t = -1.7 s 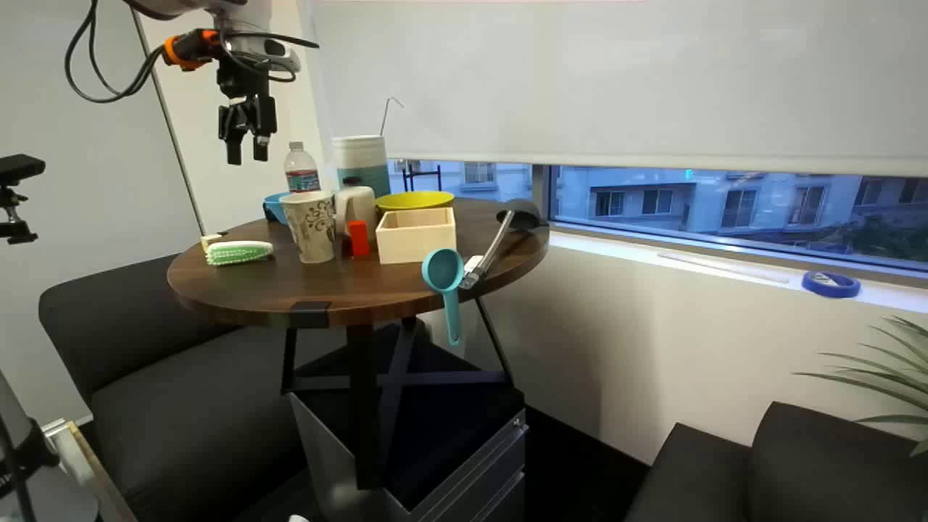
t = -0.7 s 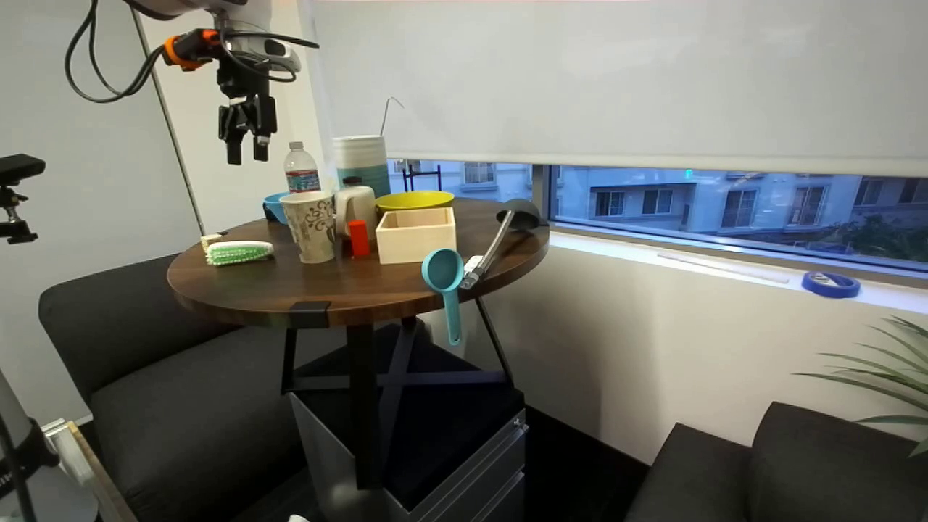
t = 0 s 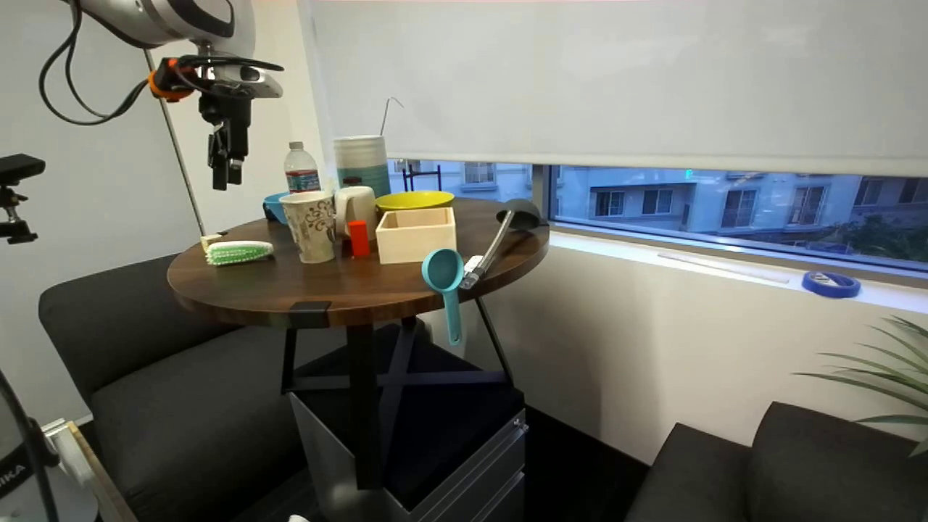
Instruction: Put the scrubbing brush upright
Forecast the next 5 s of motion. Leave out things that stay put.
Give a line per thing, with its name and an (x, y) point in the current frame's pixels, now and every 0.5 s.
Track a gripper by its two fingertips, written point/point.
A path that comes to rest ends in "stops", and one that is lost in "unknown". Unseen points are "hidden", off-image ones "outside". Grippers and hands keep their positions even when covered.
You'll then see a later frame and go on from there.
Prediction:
white and green scrubbing brush: (239, 252) (239, 252) (239, 252) (239, 251) (238, 249) (247, 246) (258, 240) (250, 235) (232, 234) (223, 237) (222, 240)
gripper: (234, 184)/(222, 190) (233, 215)/(237, 218) (229, 232)/(237, 236) (230, 240)/(238, 244) (232, 252)/(238, 255) (239, 252)/(244, 254) (259, 244)/(258, 240) (246, 242)/(242, 229) (227, 243)/(221, 225) (216, 245)/(210, 226) (216, 248)/(206, 222)

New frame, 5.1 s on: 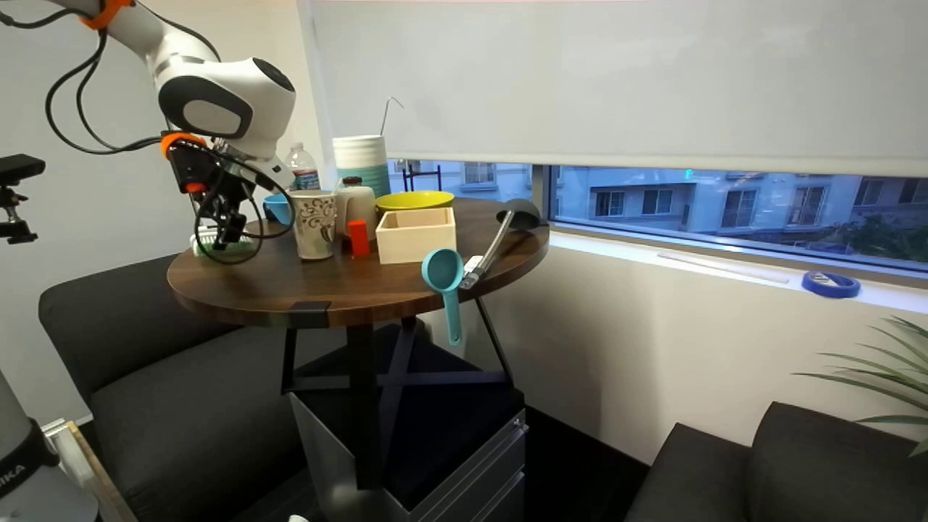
white and green scrubbing brush: (222, 241) (222, 242) (222, 242) (222, 242) (222, 242) (222, 242) (222, 242) (223, 241) (227, 239) (233, 234) (240, 228)
gripper: (217, 249)/(206, 220) (221, 248)/(209, 220) (214, 219)/(204, 201) (215, 209)/(212, 203) (228, 217)/(225, 220) (227, 220)/(224, 227) (230, 221)/(226, 230) (230, 230)/(228, 236) (233, 232)/(232, 234) (245, 218)/(245, 219) (248, 213)/(247, 212)

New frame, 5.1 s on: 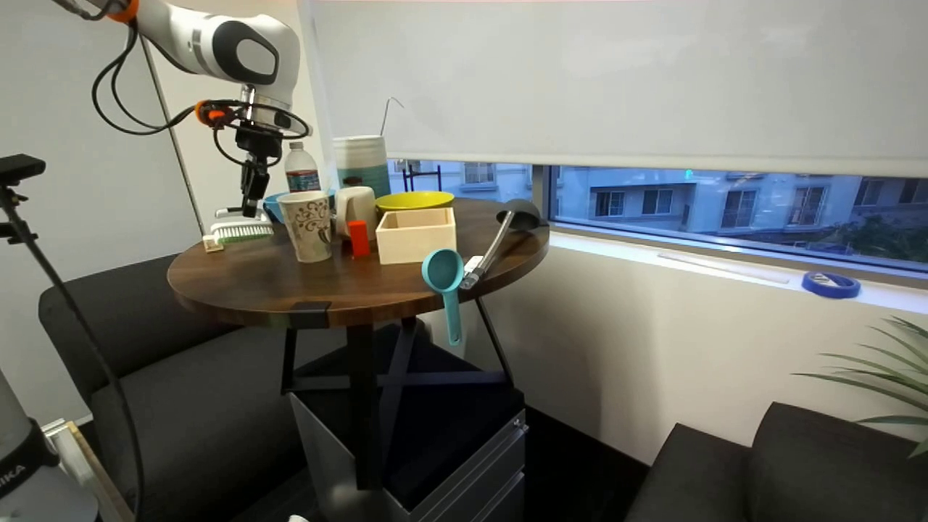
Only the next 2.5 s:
white and green scrubbing brush: (242, 226) (228, 235) (220, 242) stops
gripper: (249, 217)/(247, 215) (236, 226)/(233, 222) (227, 231)/(223, 226) (232, 237)/(220, 222) (238, 213)/(218, 201) (227, 182)/(204, 179)

